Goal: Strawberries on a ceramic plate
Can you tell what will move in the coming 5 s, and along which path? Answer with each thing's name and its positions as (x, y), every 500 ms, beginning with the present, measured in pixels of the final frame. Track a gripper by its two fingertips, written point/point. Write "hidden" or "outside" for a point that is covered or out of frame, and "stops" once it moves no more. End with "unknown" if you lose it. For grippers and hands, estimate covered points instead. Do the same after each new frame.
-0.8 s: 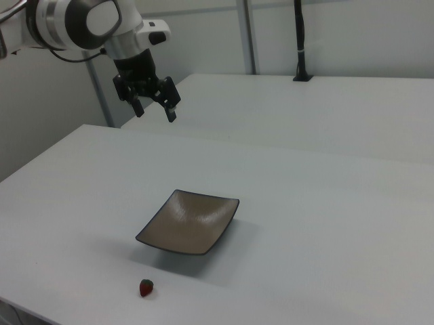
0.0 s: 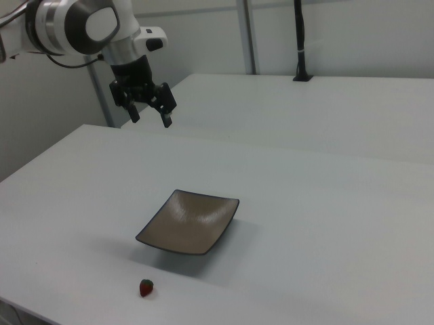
red strawberry: (146, 288) (146, 288) (146, 288) (146, 288) (146, 288) (146, 288) (146, 288) (146, 288) (146, 288) (142, 264) (138, 238)
gripper: (168, 126)/(138, 122) (167, 137)/(137, 133) (155, 163)/(117, 165) (145, 202)/(106, 202) (146, 235)/(109, 236) (150, 256)/(114, 259) (157, 272)/(120, 278) (161, 284)/(131, 289) (153, 288)/(141, 290) (152, 280)/(140, 282) (141, 236)/(128, 239)

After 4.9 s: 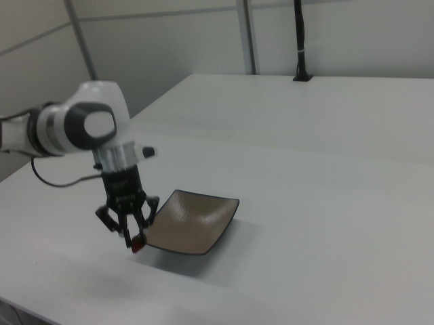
red strawberry: (138, 244) (137, 210) (135, 176) (160, 185) (185, 194) (185, 204) (185, 213) (185, 222) stops
gripper: (145, 245)/(132, 248) (123, 195)/(110, 196) (141, 178)/(128, 178) (171, 182)/(158, 182) (190, 196)/(179, 196) (199, 212)/(188, 212) (199, 218)/(182, 219) (207, 199)/(174, 201) (182, 150)/(150, 149) (150, 126)/(119, 122) (147, 122)/(117, 118)

